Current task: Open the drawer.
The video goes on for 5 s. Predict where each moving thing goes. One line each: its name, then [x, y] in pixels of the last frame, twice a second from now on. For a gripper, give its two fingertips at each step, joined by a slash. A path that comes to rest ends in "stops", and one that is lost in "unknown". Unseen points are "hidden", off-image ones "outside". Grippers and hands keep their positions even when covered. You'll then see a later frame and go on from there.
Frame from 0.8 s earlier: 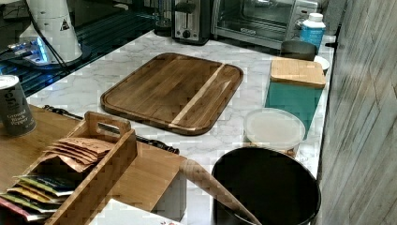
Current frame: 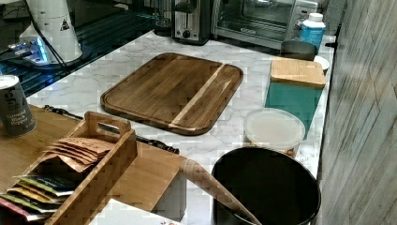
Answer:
black robot gripper: outside outside outside [120, 81]/[153, 66] [121, 95]/[151, 80] [120, 110]/[149, 95] [113, 116]/[145, 105] [106, 122]/[142, 116] [100, 127]/[139, 124] [96, 130]/[136, 131] [94, 127]/[135, 128]

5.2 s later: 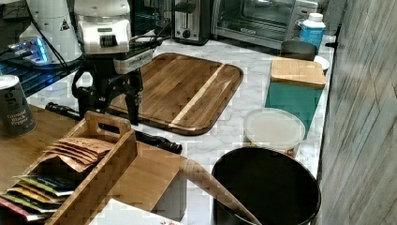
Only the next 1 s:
wooden drawer with black handle: [76, 165] [91, 152] [119, 127]
black robot gripper: [94, 125]/[135, 126] [109, 113]/[149, 112] [141, 94]/[174, 95]

